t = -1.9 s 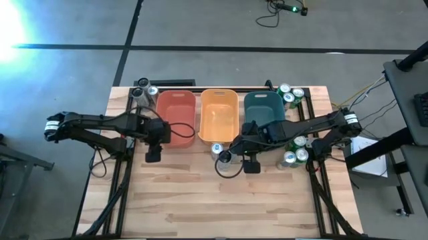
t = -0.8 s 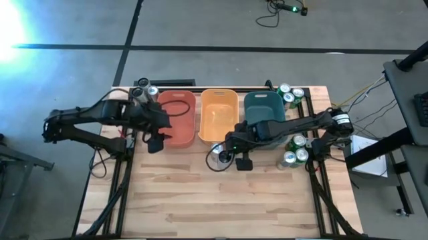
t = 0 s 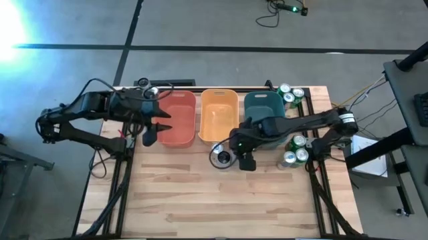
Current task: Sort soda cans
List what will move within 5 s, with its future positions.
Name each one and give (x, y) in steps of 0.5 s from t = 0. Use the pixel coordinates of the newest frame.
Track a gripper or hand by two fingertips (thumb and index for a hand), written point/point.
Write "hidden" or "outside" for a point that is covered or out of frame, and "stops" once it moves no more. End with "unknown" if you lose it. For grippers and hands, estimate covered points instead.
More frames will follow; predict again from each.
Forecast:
silver can with black top: hidden (246, 129) hidden (256, 108) stops
left gripper: (173, 127)/(172, 117) (179, 137)/(178, 127) (187, 152)/(187, 142) (187, 161)/(187, 151) (188, 164)/(188, 154) (188, 164)/(188, 154) (189, 163)/(189, 154) (186, 169)/(186, 159) (184, 177)/(185, 167) (184, 181)/(185, 171) (184, 183)/(184, 173)
right gripper: (235, 156)/(234, 146) (249, 135)/(244, 125) (255, 117)/(250, 107) (260, 111)/(251, 105) (261, 110)/(251, 105) (258, 119)/(250, 112) (253, 134)/(248, 123) (227, 161)/(234, 149) (219, 164)/(229, 155) (218, 163)/(228, 156) (229, 158)/(238, 152)

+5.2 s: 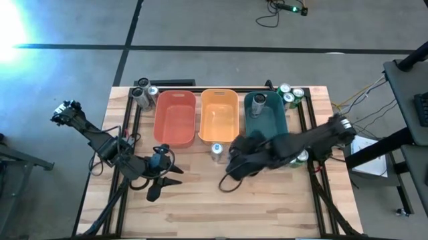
left gripper: (183, 183)/(184, 173) (184, 181)/(185, 171) (185, 181)/(185, 171) (187, 155)/(186, 146) (190, 129)/(187, 120) (193, 109)/(189, 101) (196, 99)/(191, 93) (191, 93)/(186, 86) (179, 94)/(173, 89) (164, 98)/(157, 94) (153, 102)/(145, 99)
right gripper: (236, 155)/(245, 149) (264, 123)/(271, 115) (263, 123)/(270, 115) (265, 122)/(270, 113) (266, 121)/(269, 112) (266, 120)/(268, 110) (264, 119)/(267, 109) (263, 119)/(266, 107) (263, 116)/(264, 103) (263, 113)/(262, 100) (262, 110)/(259, 98)

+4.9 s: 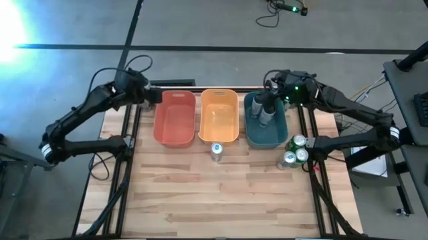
left gripper: (153, 101)/(145, 99) (153, 104)/(144, 102) (153, 104)/(143, 101) (153, 90)/(142, 88) (152, 75)/(140, 74) (150, 76)/(137, 77) (148, 77)/(135, 78) (150, 81)/(137, 81) (151, 85)/(138, 85) (153, 87)/(140, 88) (154, 89)/(141, 89)
right gripper: (263, 110)/(260, 97) (258, 112)/(256, 99) (255, 114)/(253, 101) stops
human hand: outside outside outside outside outside (134, 235)/(112, 229) (138, 231)/(115, 225) (139, 229)/(117, 223) (140, 231)/(118, 223) (138, 235)/(117, 225) (133, 238)/(117, 228)

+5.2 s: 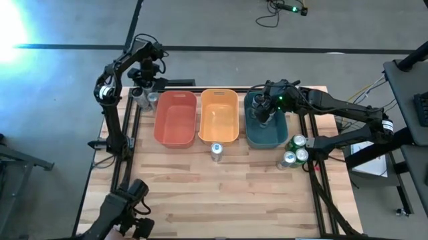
silver can with black top: (147, 87) (147, 87) (147, 87) (149, 82) (158, 69) (176, 64) (199, 79) (213, 89) (215, 92) (216, 92) (222, 91)
left gripper: (154, 89)/(141, 89) (153, 89)/(142, 89) (153, 89)/(142, 89) (155, 83)/(144, 84) (161, 65)/(153, 72) (177, 58)/(171, 69) (198, 74)/(192, 84) (211, 84)/(205, 94) (213, 86)/(208, 96) (214, 85)/(208, 97) (215, 79)/(211, 94)
right gripper: (256, 115)/(254, 102) (256, 115)/(254, 102) (257, 115)/(255, 102) (257, 115)/(255, 102) (261, 112)/(259, 99) (262, 107)/(261, 93) (244, 106)/(244, 91) (216, 99)/(220, 84) (211, 99)/(215, 85) (212, 98)/(216, 86) (220, 98)/(225, 87)
human hand: (131, 239)/(116, 229) (132, 239)/(116, 228) (132, 238)/(115, 227) (132, 235)/(113, 225) (131, 231)/(111, 222) outside outside outside outside outside outside

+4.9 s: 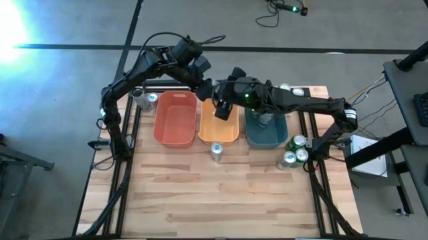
silver can with black top: (217, 91) (239, 93) (262, 106) (262, 108) (262, 111) (261, 113) (260, 113) (271, 109) (277, 105) (282, 101) (270, 96)
left gripper: (215, 82)/(209, 97) (214, 69)/(218, 83) (243, 82)/(244, 97) (250, 90)/(248, 104) (257, 98)/(252, 110) (262, 105)/(254, 117) (261, 107)/(254, 119) (267, 99)/(261, 112) (266, 96)/(264, 111) (270, 95)/(270, 111) (272, 97)/(274, 111)
right gripper: (215, 97)/(219, 85) (241, 102)/(247, 91) (265, 117)/(272, 106) (265, 118)/(271, 107) (265, 120)/(271, 109) (265, 121)/(269, 110) (263, 121)/(269, 110) (272, 117)/(280, 107) (271, 106)/(285, 99) (278, 101)/(293, 95) (265, 97)/(280, 92)

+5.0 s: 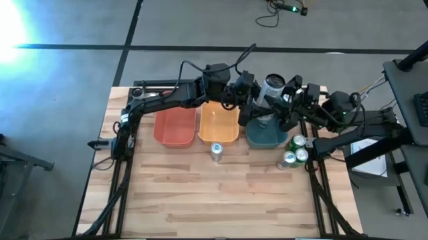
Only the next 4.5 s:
silver can with black top: (270, 96) (269, 101) (268, 106) (268, 110) (270, 112) (271, 115) hidden hidden hidden hidden
left gripper: (272, 97)/(274, 111) (271, 99)/(273, 113) (271, 100)/(272, 114) (271, 103)/(273, 116) (271, 106)/(273, 119) (264, 106)/(267, 118) (233, 91)/(231, 103) (195, 83)/(189, 94) (162, 82)/(152, 91) (149, 89)/(137, 93)
right gripper: (265, 97)/(280, 92) (268, 103)/(278, 96) (270, 110)/(277, 100) (272, 115)/(276, 103) (273, 118)/(275, 107) (272, 121)/(274, 110) (265, 124)/(267, 114) (261, 125)/(264, 115) (259, 123)/(262, 113) (258, 122)/(261, 111)

